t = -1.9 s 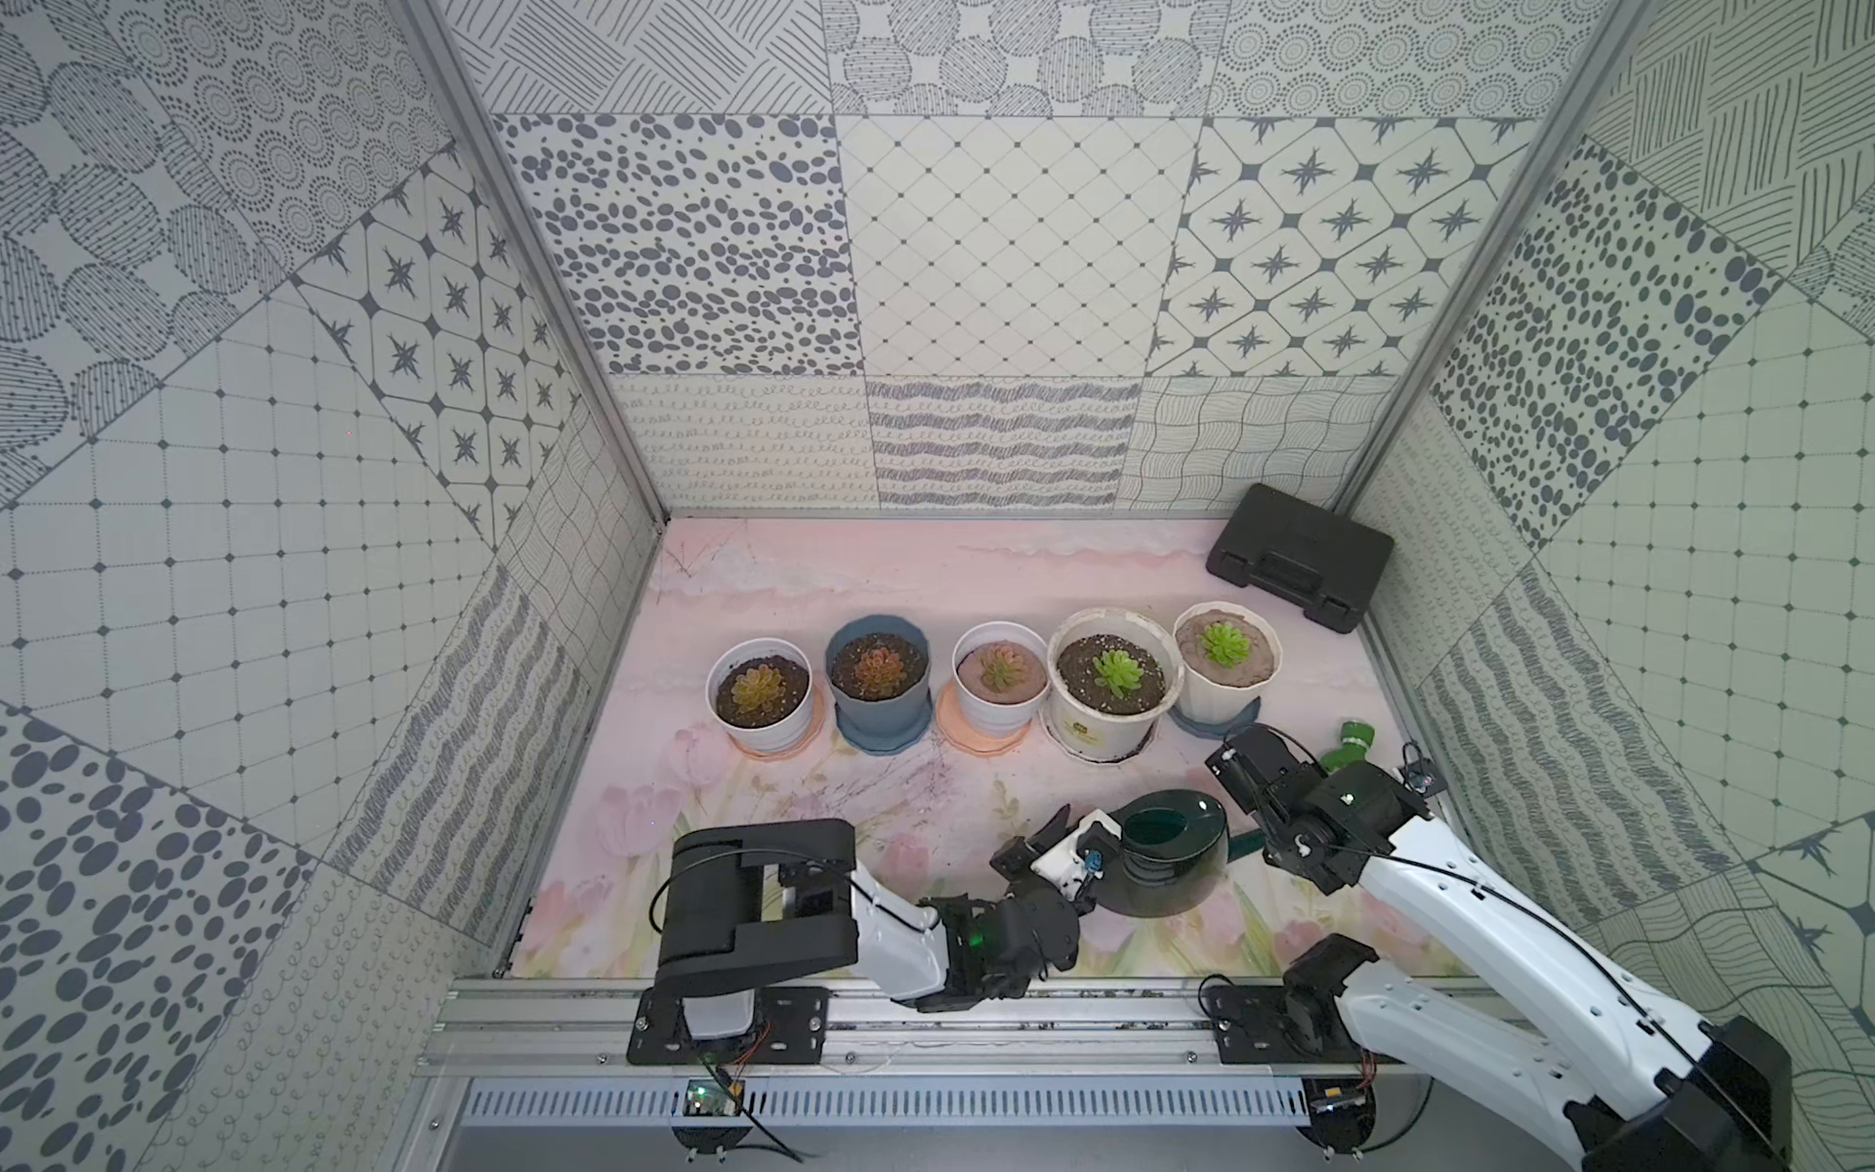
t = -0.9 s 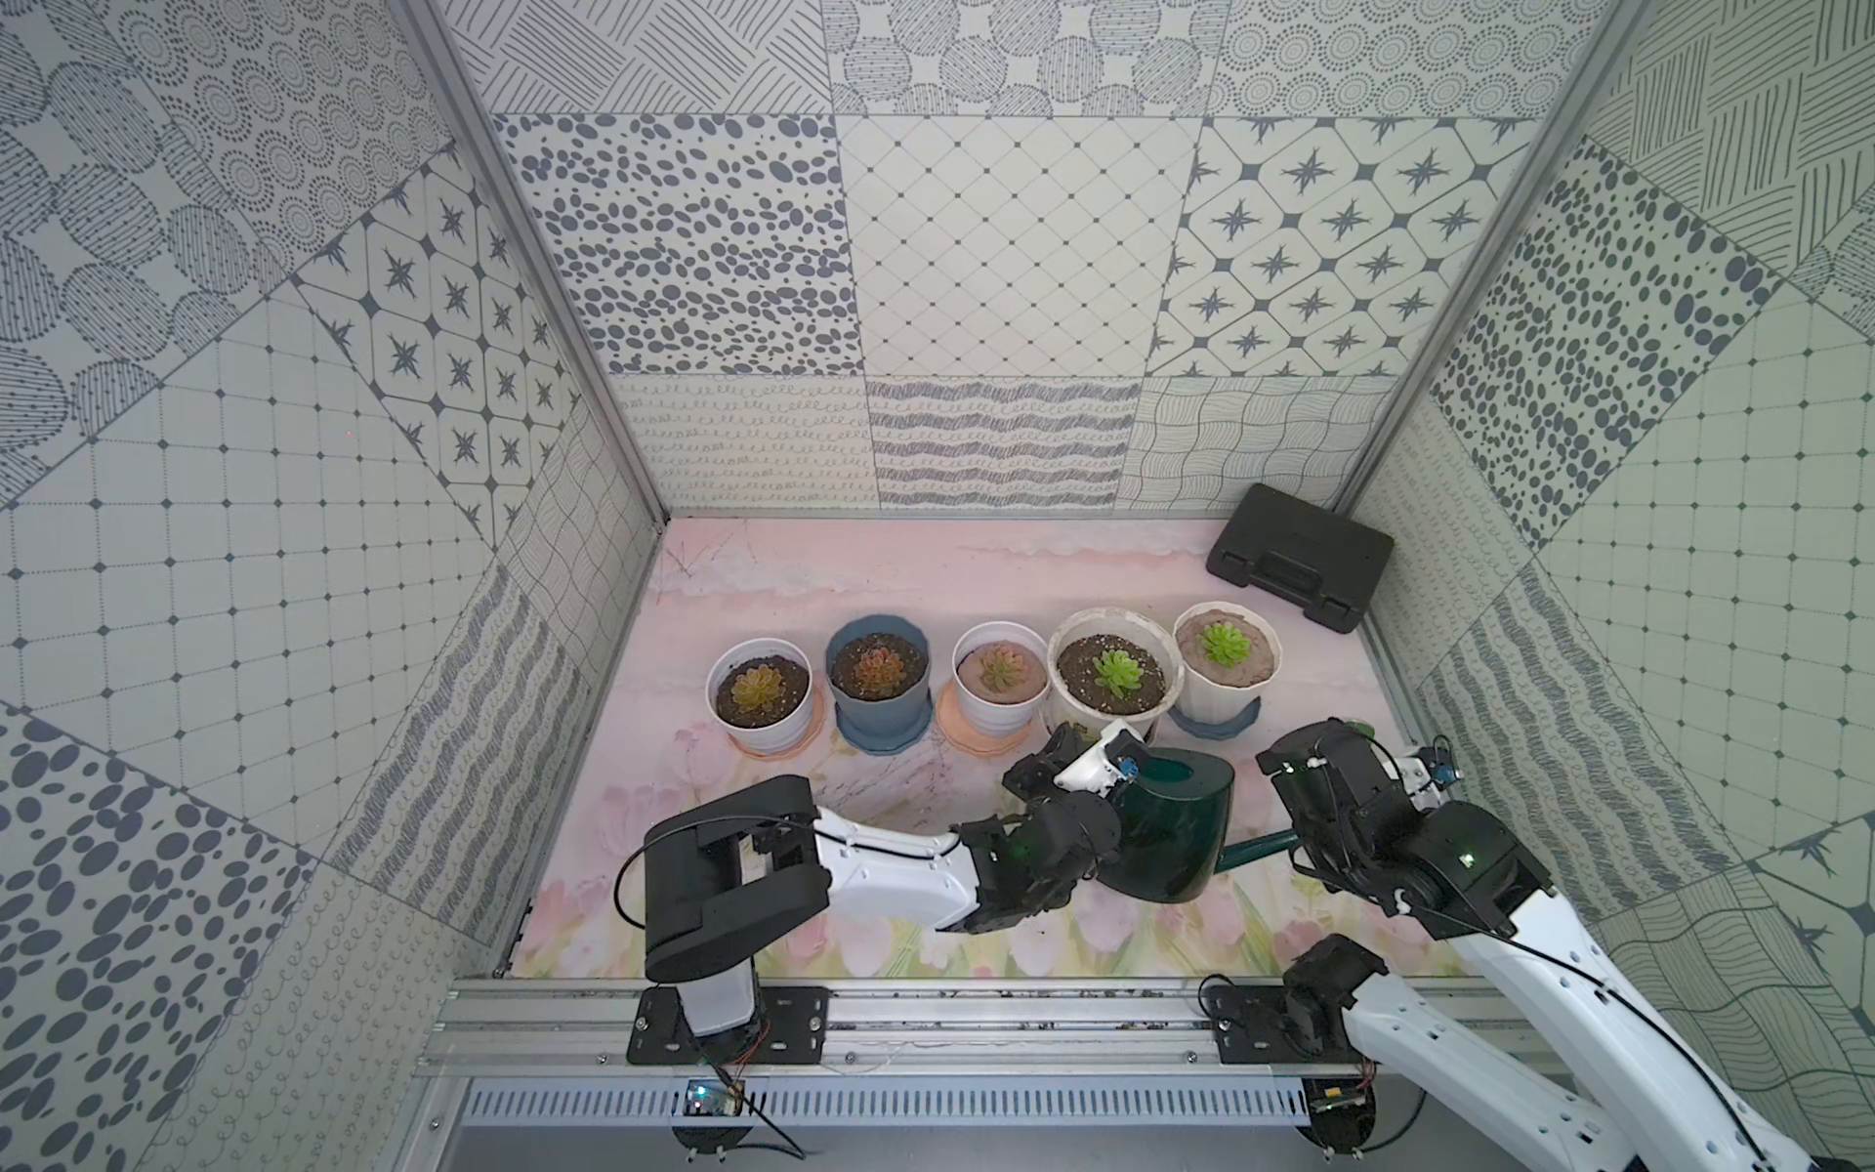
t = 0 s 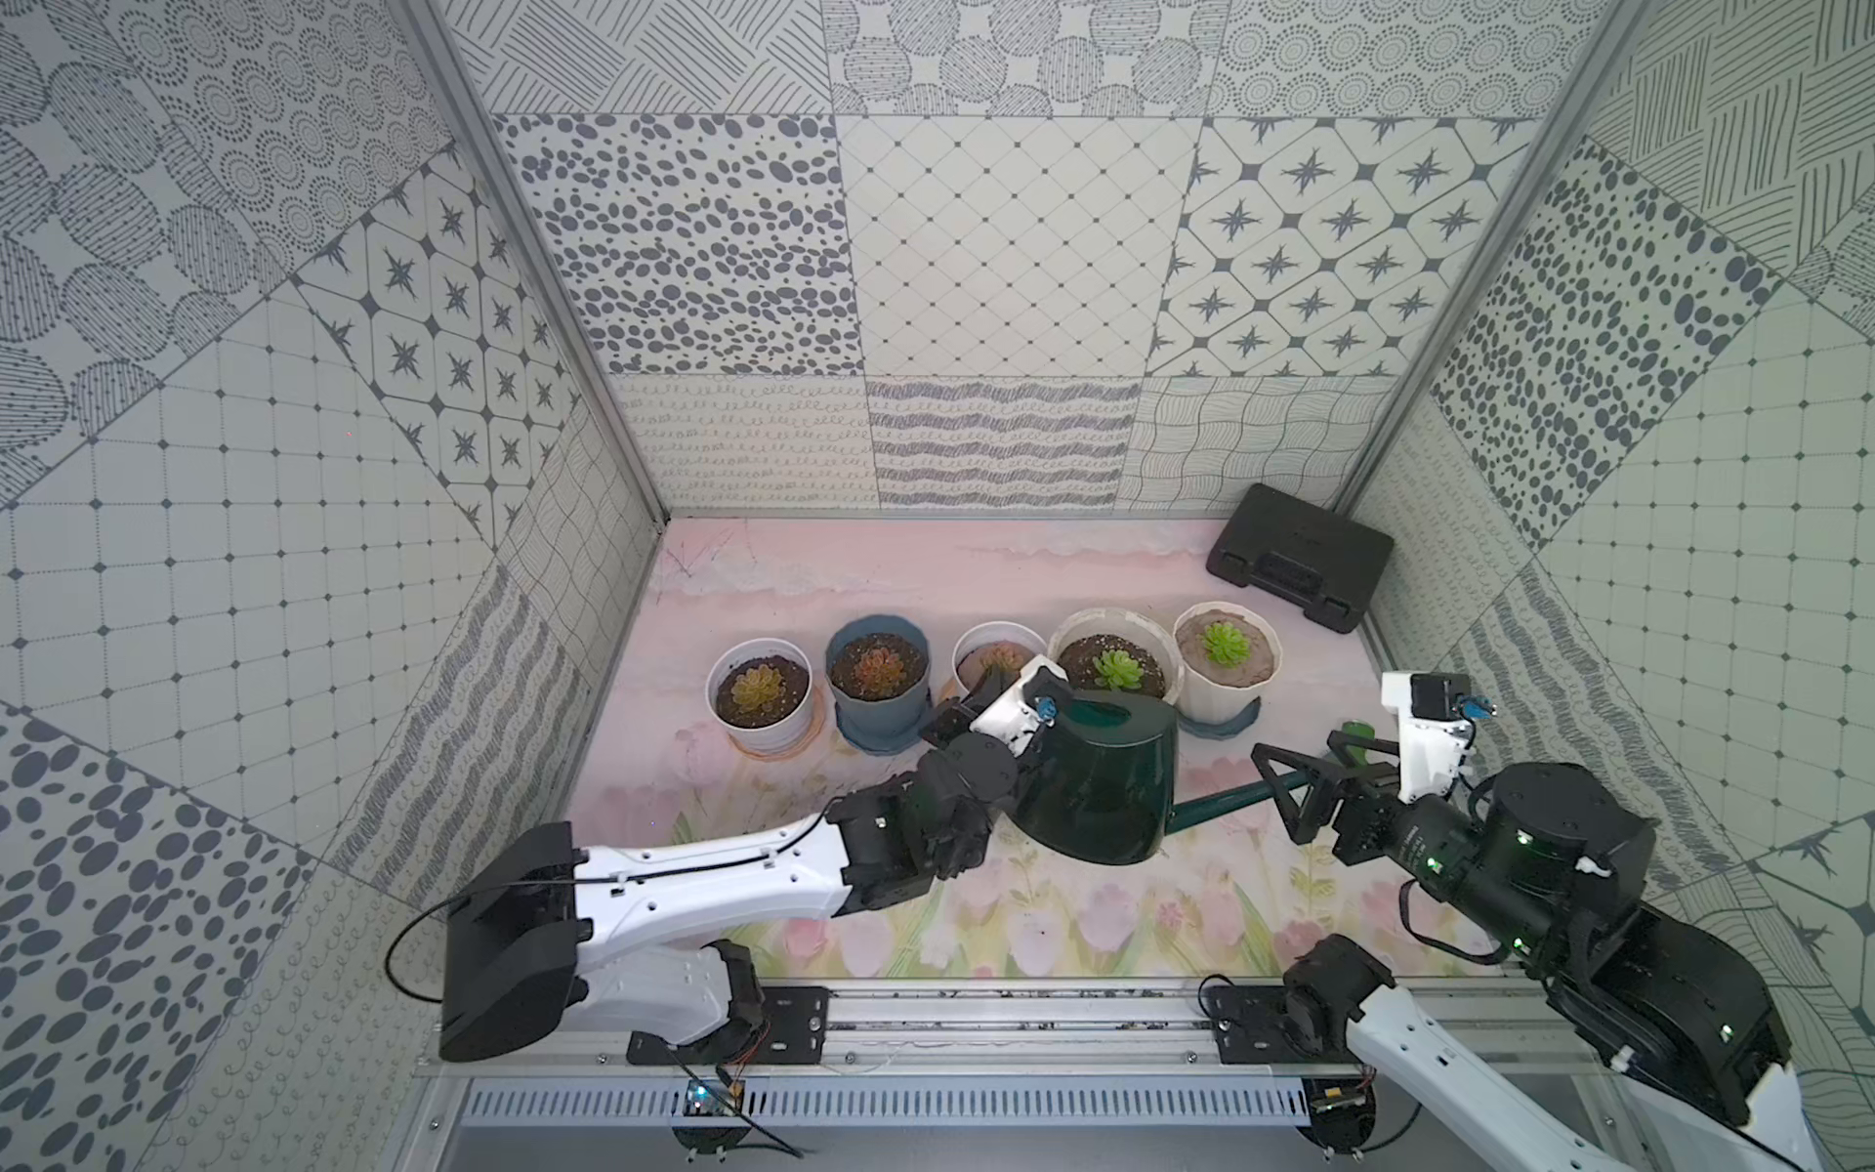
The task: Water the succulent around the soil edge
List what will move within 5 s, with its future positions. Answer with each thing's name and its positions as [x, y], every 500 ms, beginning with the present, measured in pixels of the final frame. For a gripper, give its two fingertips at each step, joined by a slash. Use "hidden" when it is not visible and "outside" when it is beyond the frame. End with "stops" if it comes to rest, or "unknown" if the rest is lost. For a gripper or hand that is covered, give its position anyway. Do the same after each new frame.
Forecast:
dark green watering can: [1113, 774] [981, 682] [848, 659] [725, 650] [644, 669] [628, 702] [612, 735] [616, 723] [625, 717] [647, 741] [653, 767]
robot's left gripper: [994, 662]/[1000, 666] [832, 585]/[840, 588] [696, 599]/[705, 602] [554, 612]/[564, 613] [464, 647]/[473, 650] [438, 689]/[447, 692] [417, 709]/[427, 712] [423, 706]/[432, 710] [443, 666]/[451, 670] [477, 680]/[485, 684] [487, 719]/[496, 723]
robot's right gripper: [1253, 749]/[1324, 737] [1245, 814]/[1288, 737] [1213, 837]/[1252, 759] [1223, 865]/[1265, 780] [1221, 878]/[1261, 786] [1220, 872]/[1265, 781] [1219, 878]/[1261, 784] stops

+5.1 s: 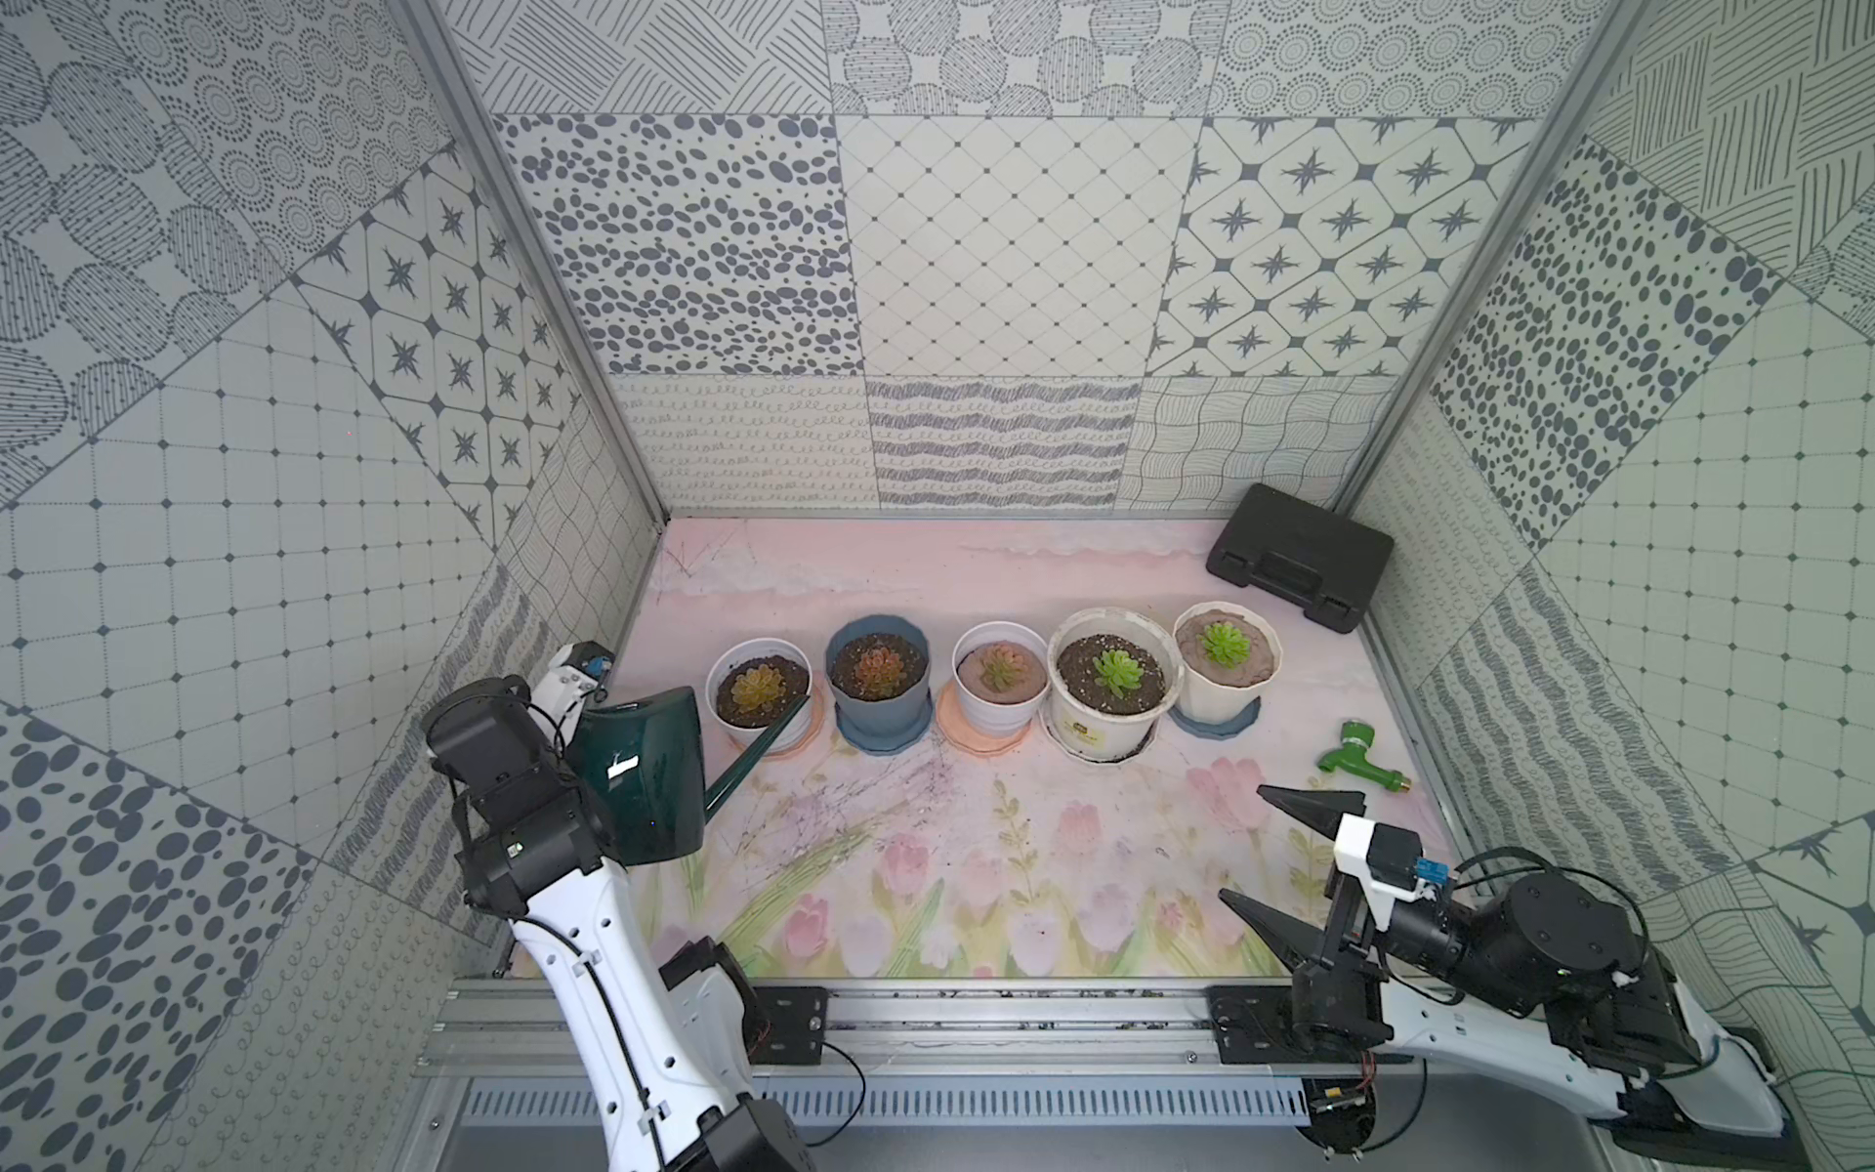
dark green watering can: [653, 771] [647, 785] [624, 779] [619, 792] [602, 785] [582, 765] [590, 746] [613, 739] [629, 735] [646, 736] [656, 759]
robot's left gripper: [483, 720]/[491, 724] [470, 738]/[479, 743] [429, 744]/[439, 748] [423, 771]/[432, 775] [391, 778]/[401, 782] [359, 762]/[369, 766] [362, 724]/[373, 727] [416, 724]/[426, 728] [438, 714]/[447, 717] [463, 700]/[471, 704] [493, 706]/[501, 710]

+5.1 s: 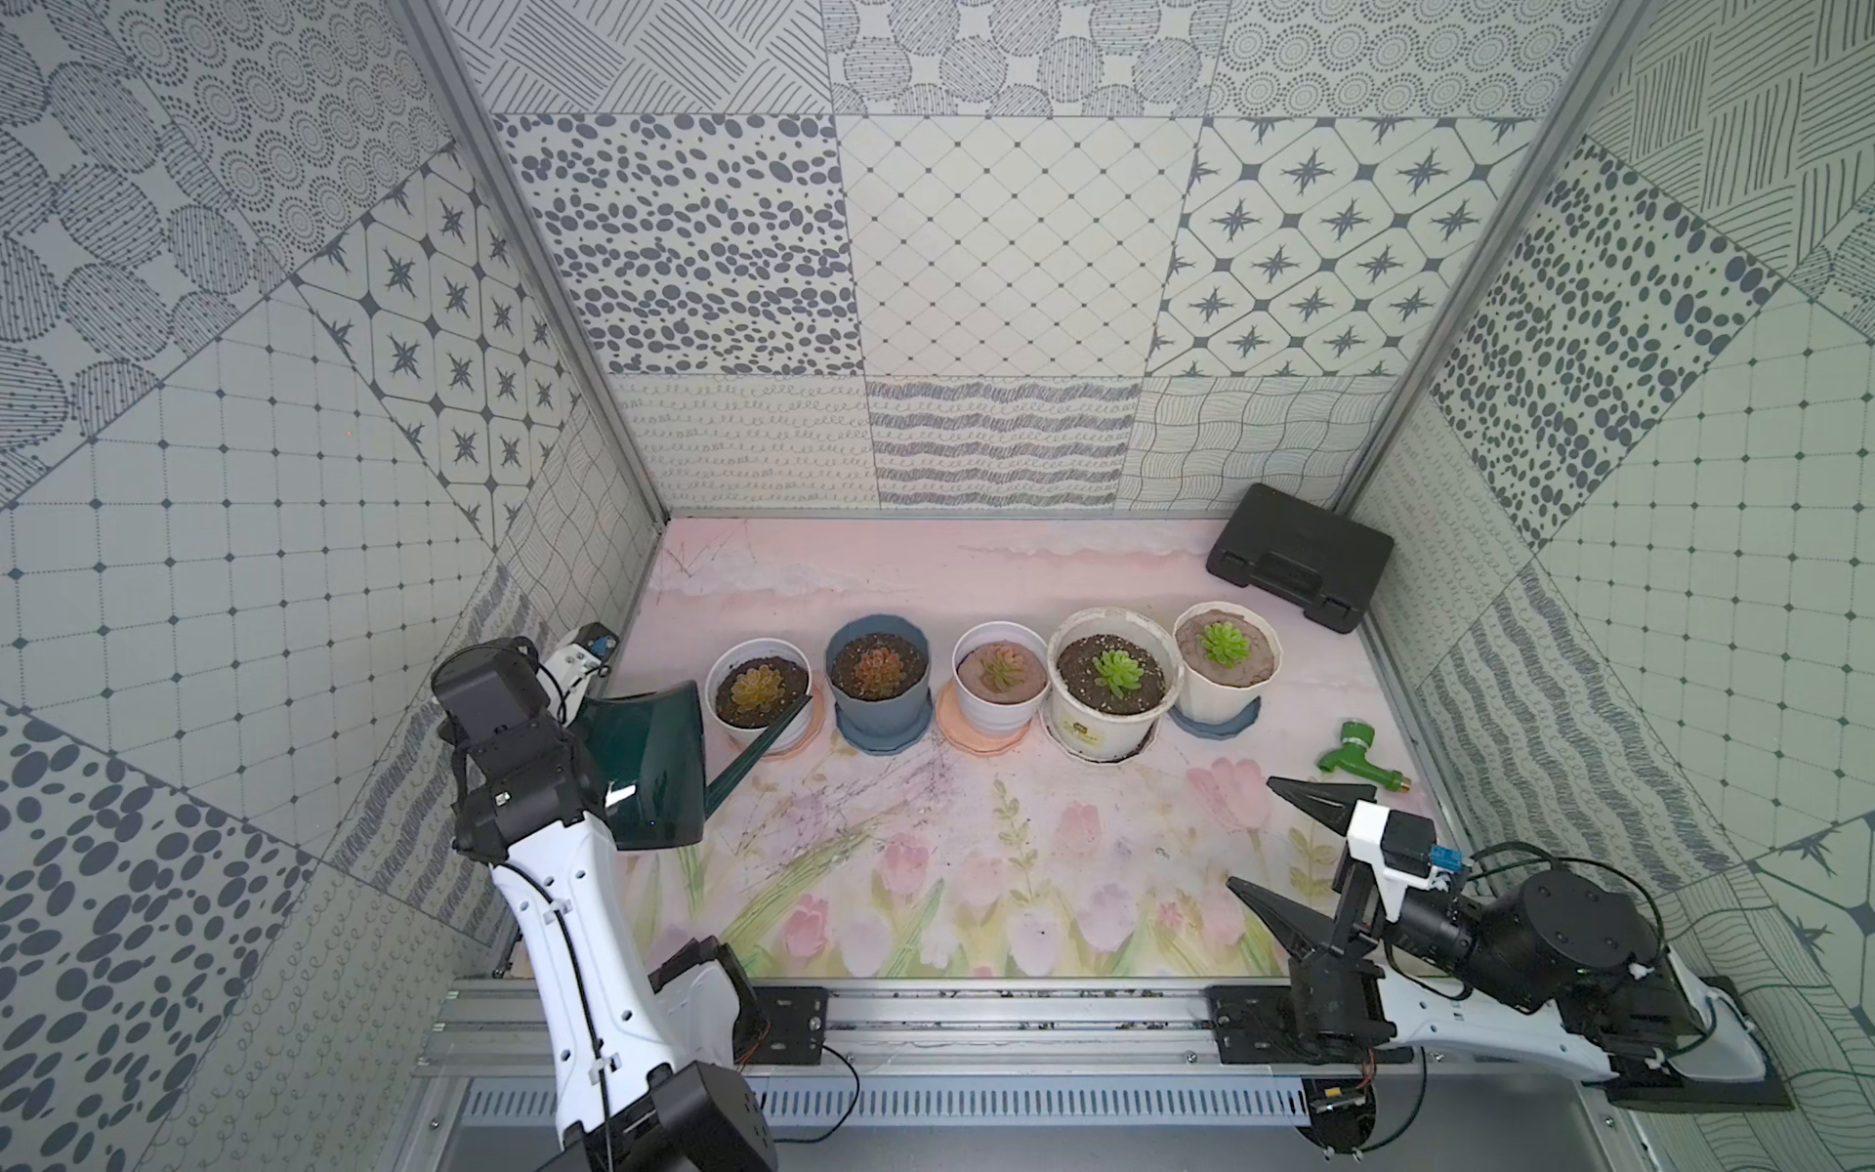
dark green watering can: [659, 765] [653, 783] [653, 788] [678, 742] [667, 691] [743, 675] [917, 716] [982, 766] [999, 806] [1002, 812] [1034, 800]
robot's left gripper: [489, 707]/[497, 712] [463, 732]/[471, 737] [457, 765]/[466, 769] [496, 728]/[506, 730] [492, 707]/[502, 706] [547, 624]/[558, 623] [799, 600]/[807, 604] [882, 680]/[889, 683] [876, 718]/[883, 721] [889, 729]/[896, 732] [920, 729]/[927, 731]
robot's right gripper: [1226, 879]/[1264, 784] [1226, 882]/[1263, 786] [1225, 887]/[1260, 789] [1225, 887]/[1259, 789] [1221, 876]/[1260, 782] [1200, 859]/[1248, 768] [1199, 778]/[1273, 705] [1237, 721]/[1327, 663] [1166, 717]/[1258, 661] [1124, 709]/[1207, 662] [1115, 710]/[1194, 664]

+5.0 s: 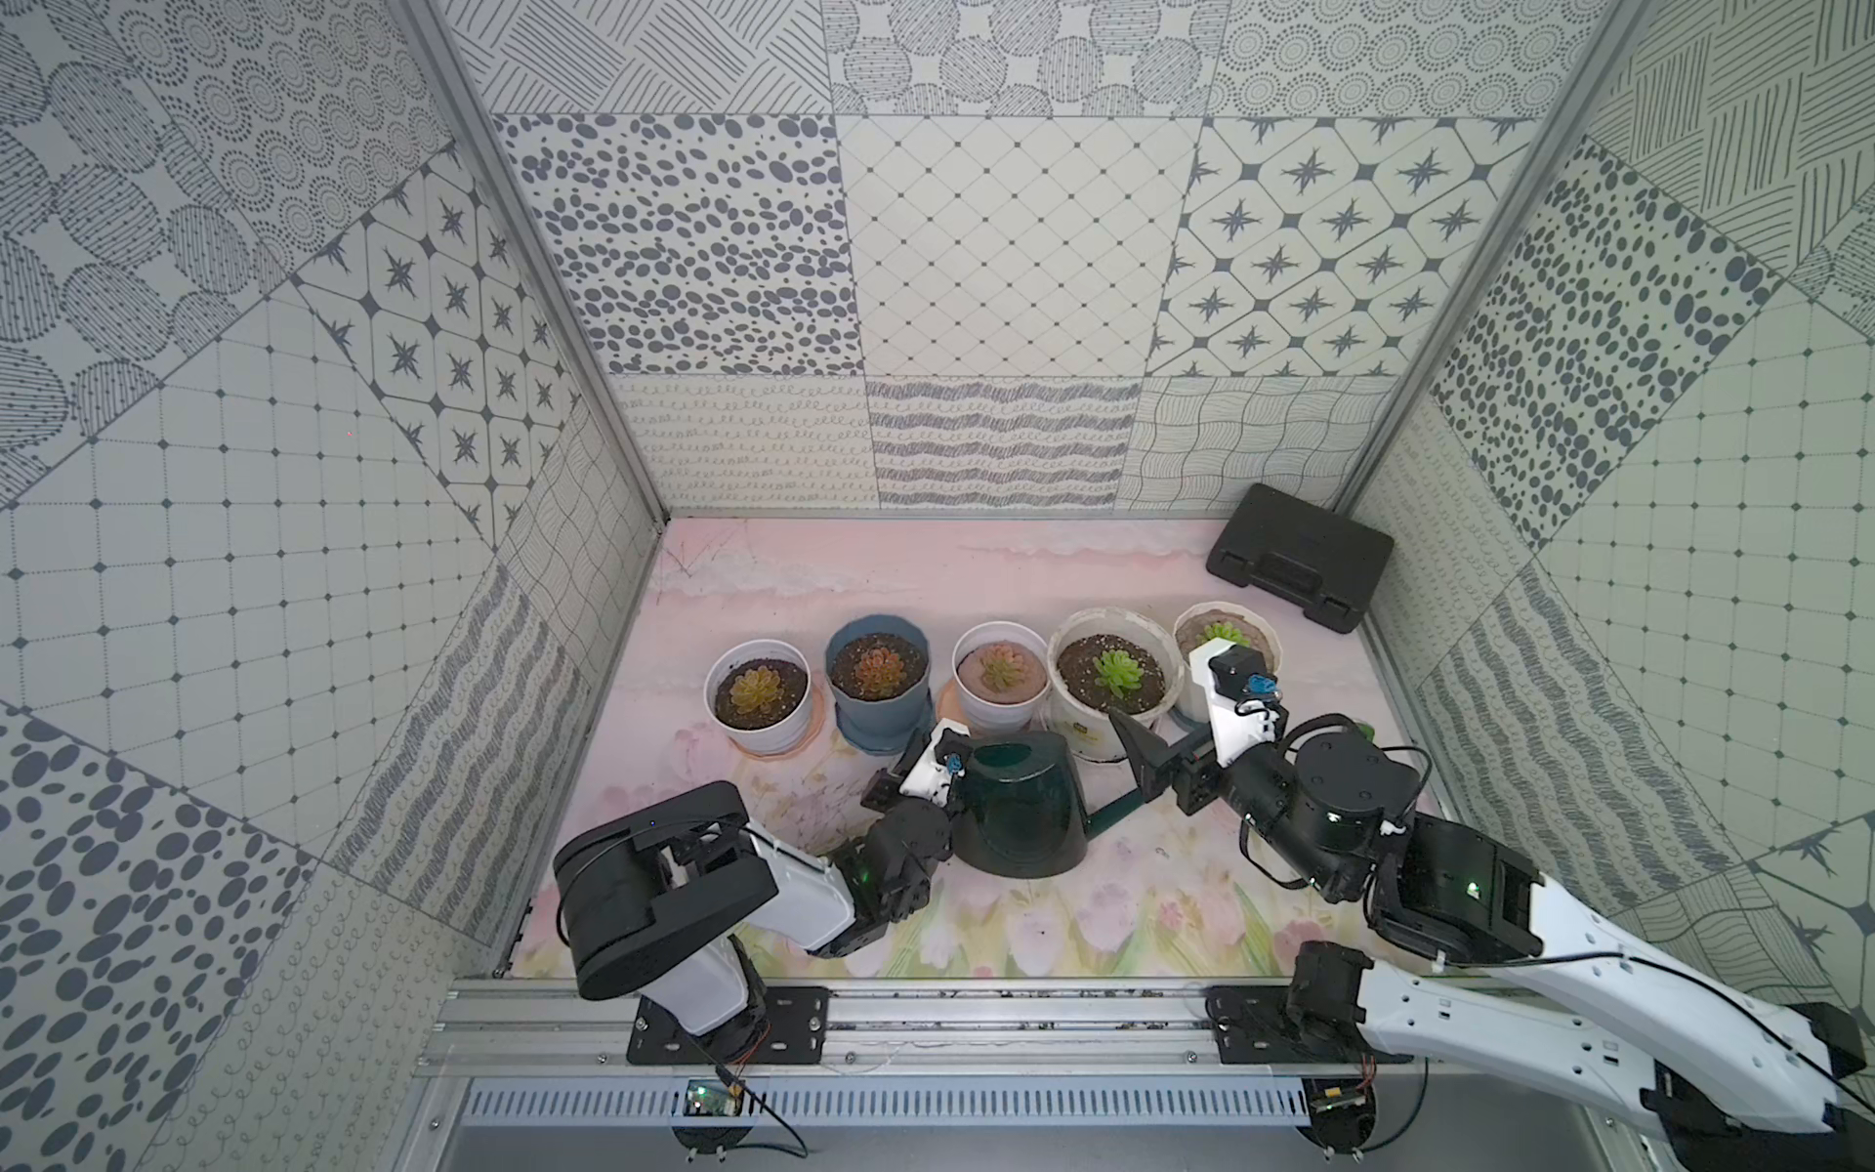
dark green watering can: [1034, 800] [1034, 813] [1017, 806] [993, 794] stops
robot's left gripper: [920, 729]/[927, 731] [925, 722]/[951, 731] [900, 727]/[935, 736] [857, 758]/[933, 777] [784, 709]/[871, 715] [635, 659]/[720, 631] [610, 708]/[686, 677] [649, 693]/[723, 670] [707, 710]/[777, 694] [722, 696]/[790, 684] [701, 681]/[773, 665]
robot's right gripper: [1115, 710]/[1194, 664] [1130, 713]/[1209, 668] [1139, 716]/[1217, 672] [1140, 723]/[1218, 683] [1203, 652]/[1294, 650] [1321, 684]/[1403, 725] [1292, 697]/[1366, 736] [1274, 675]/[1345, 710] stops

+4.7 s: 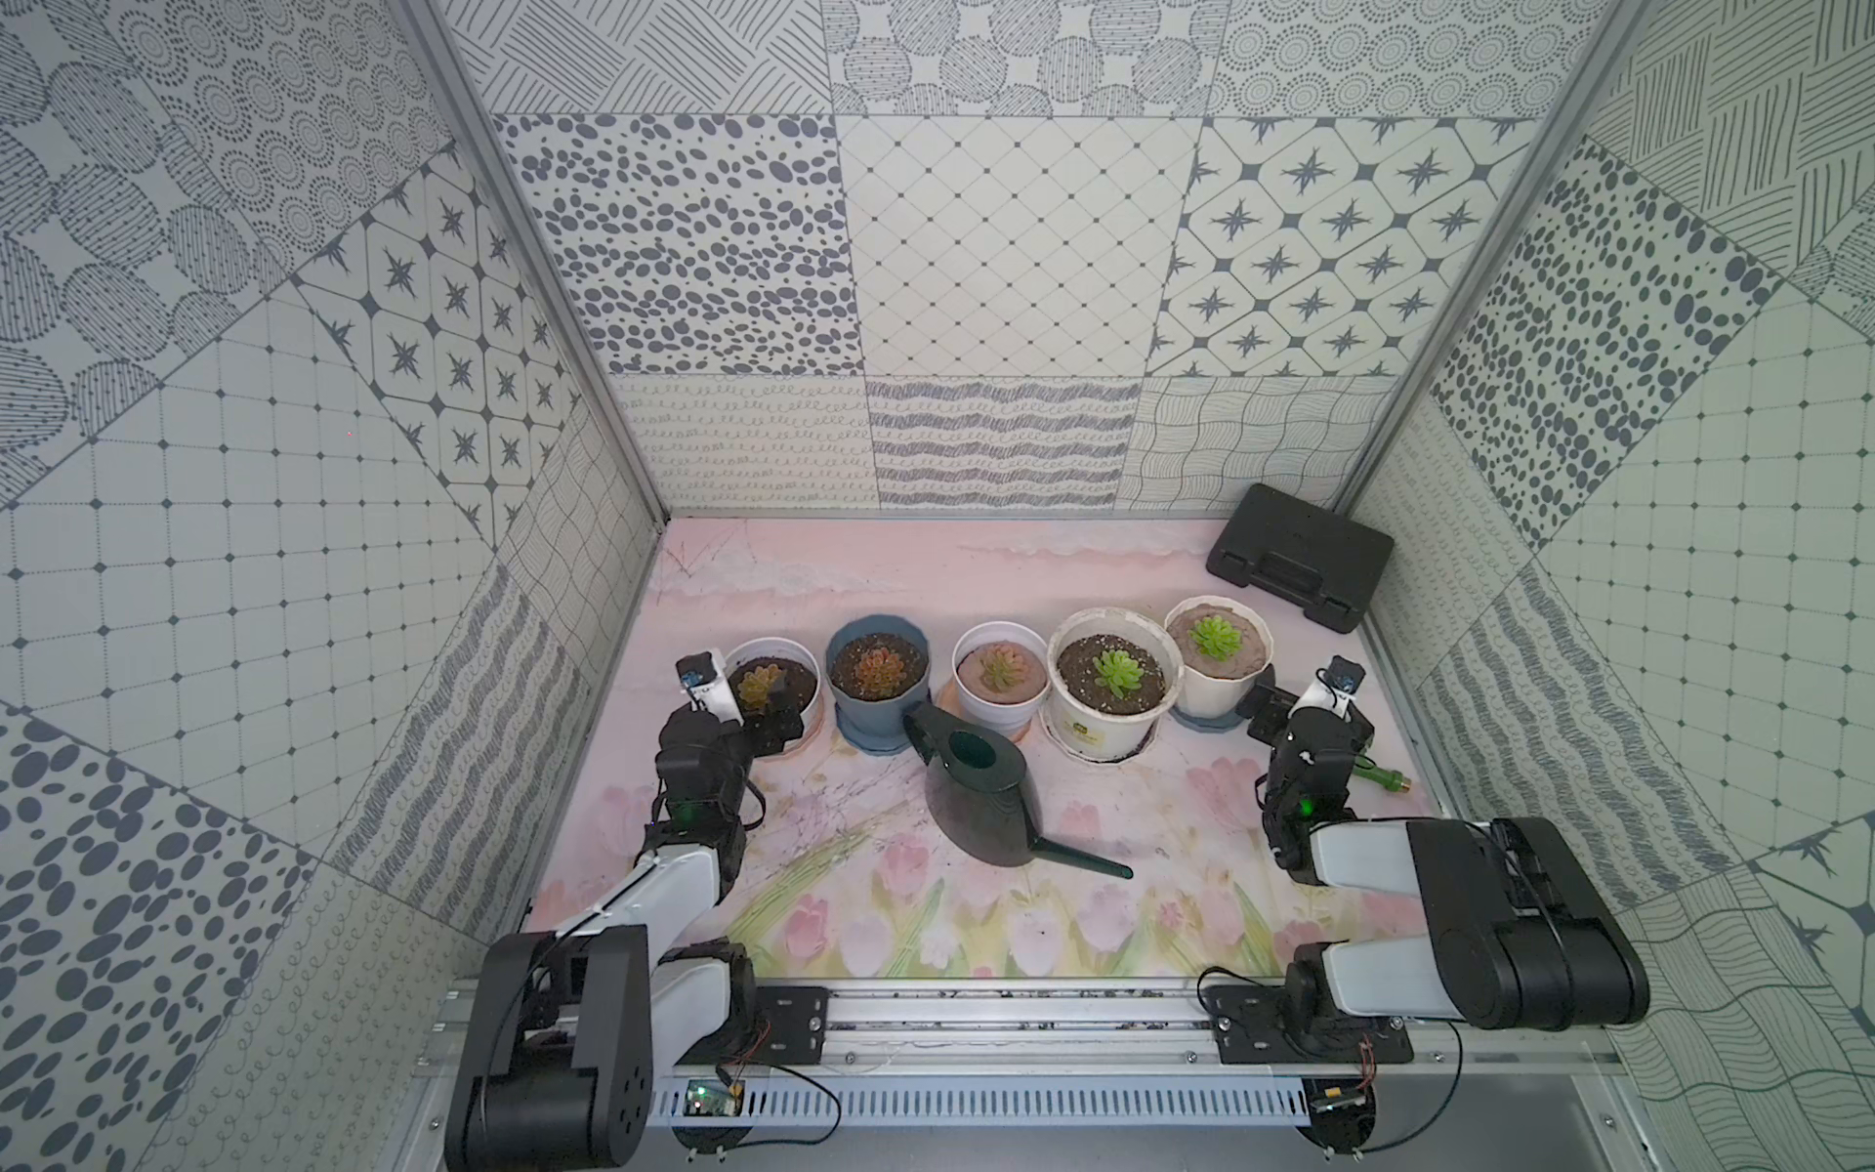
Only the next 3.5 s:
white pot with yellowish succulent: [770, 694] [762, 697] [762, 694] [766, 690] [773, 680] [778, 669] [782, 656] [785, 653]
cream pot with green succulent: [1216, 653] [1216, 653] [1213, 653] [1213, 653] [1213, 653] [1209, 650] [1186, 627] [1181, 621]
robot's left gripper: [716, 689]/[785, 676] [690, 694]/[764, 674] [712, 756]/[783, 731] [734, 750]/[804, 737] [746, 721]/[815, 716] [754, 715]/[820, 709] [761, 697]/[827, 693] [762, 694]/[828, 690]
robot's right gripper: [1268, 667]/[1340, 698] [1267, 667]/[1339, 697] [1265, 667]/[1337, 697] [1265, 668]/[1336, 697] [1265, 668]/[1336, 697] [1265, 668]/[1336, 697] [1215, 667]/[1286, 677] [1210, 661]/[1280, 669]

